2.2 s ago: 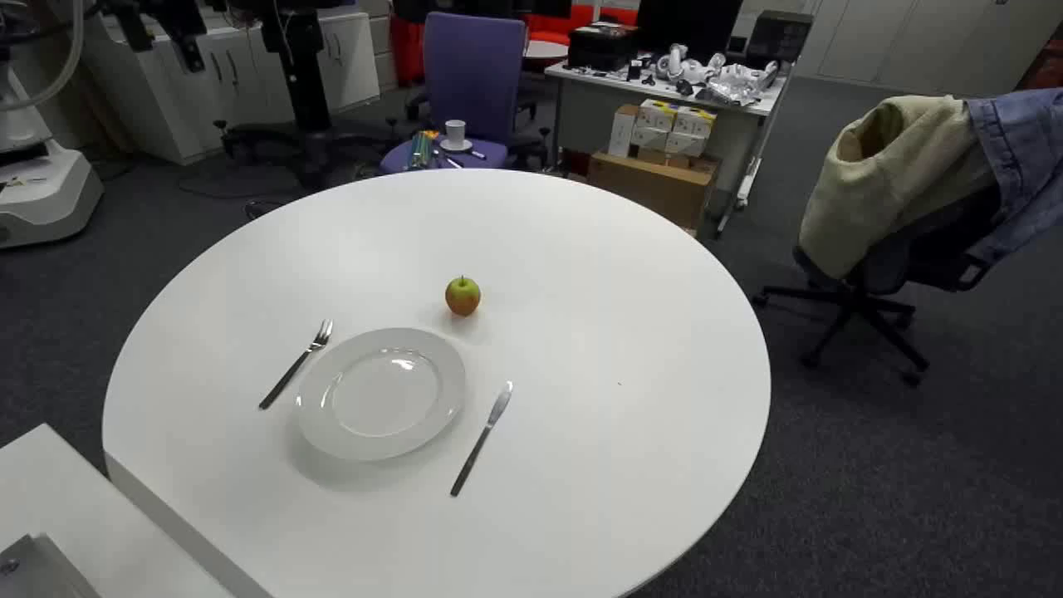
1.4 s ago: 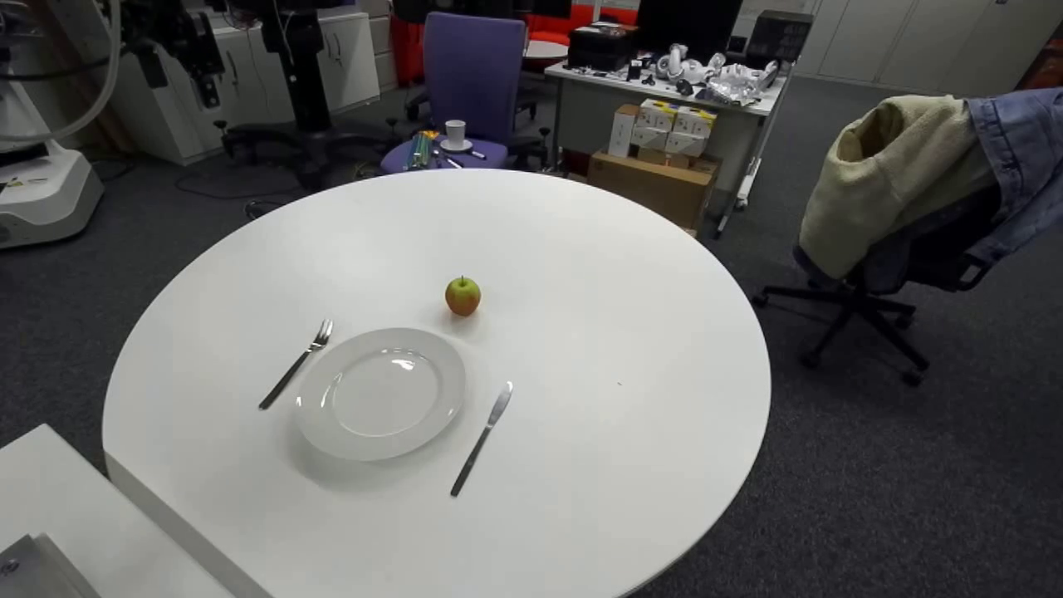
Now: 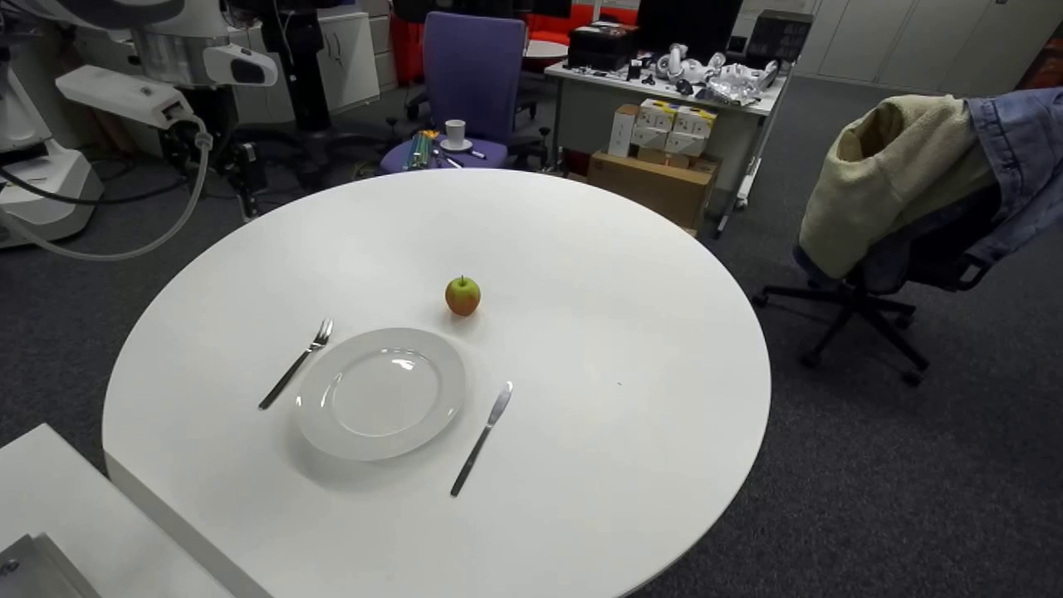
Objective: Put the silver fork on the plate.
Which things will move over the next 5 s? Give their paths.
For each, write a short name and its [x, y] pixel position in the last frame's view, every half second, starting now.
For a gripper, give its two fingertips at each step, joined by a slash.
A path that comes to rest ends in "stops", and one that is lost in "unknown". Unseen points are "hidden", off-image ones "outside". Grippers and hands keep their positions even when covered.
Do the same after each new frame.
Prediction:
gripper: [253, 219]/[204, 202] [248, 247]/[200, 230] [252, 300]/[207, 282] [271, 320]/[229, 302] [285, 339]/[244, 321] [286, 343]/[245, 325] [290, 360]/[251, 343] [298, 367]/[259, 350] [300, 373]/[261, 356] stops

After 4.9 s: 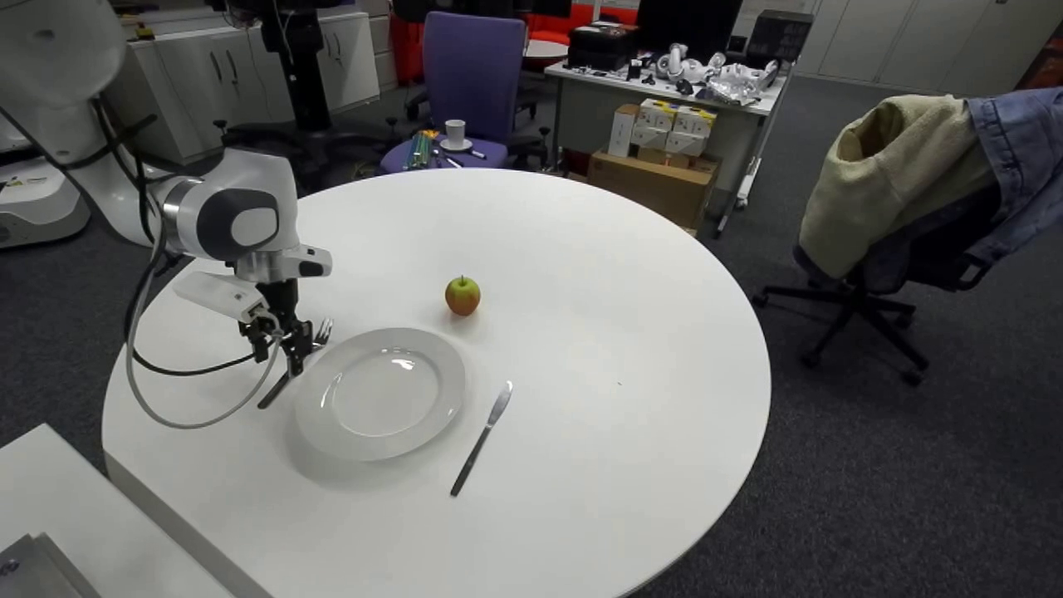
silver fork: [296, 364] [296, 364] [296, 364] [296, 364] [296, 363] [297, 359] [298, 353] [291, 347] [279, 341] [287, 356] [312, 383]
gripper: [296, 375]/[264, 362] [303, 376]/[266, 361] [299, 382]/[274, 371] [296, 379]/[280, 372] [292, 375]/[286, 373] [293, 375]/[287, 372] [296, 370]/[290, 368] [285, 357]/[279, 354] [272, 351]/[266, 348] [278, 368]/[272, 365] [308, 401]/[301, 397]

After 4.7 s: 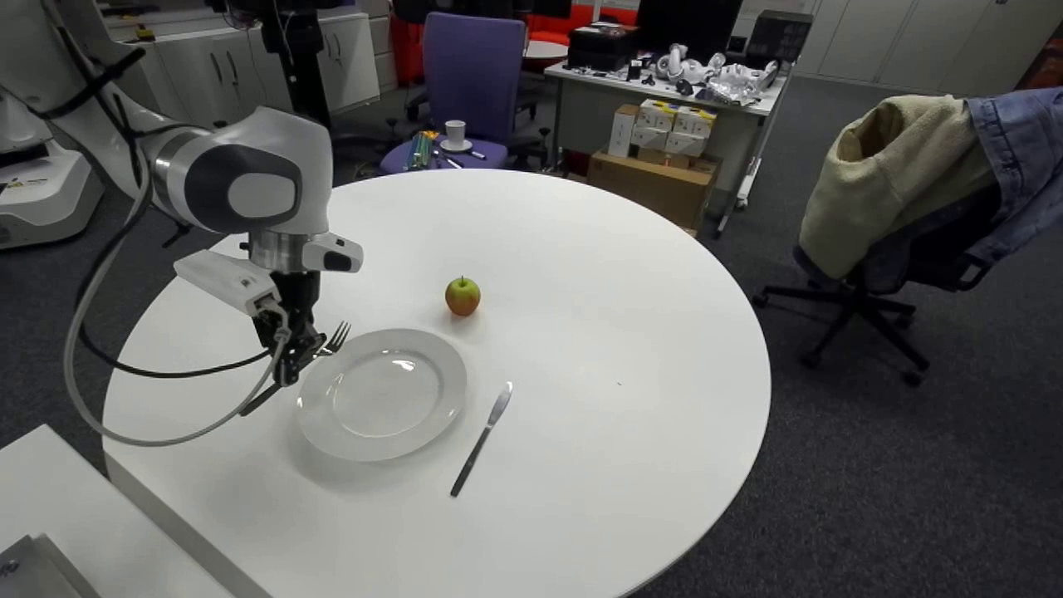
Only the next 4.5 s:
silver fork: [297, 369] [325, 395] [341, 395] [355, 393] [362, 385] [363, 378] stops
gripper: [290, 384]/[284, 380] [321, 413]/[313, 409] [335, 428]/[327, 424] [351, 418]/[344, 414] [358, 399]/[351, 395] [360, 393]/[353, 390] [364, 395]/[357, 392] [368, 395]/[356, 390] [382, 393]/[346, 377] [355, 349]/[317, 327]

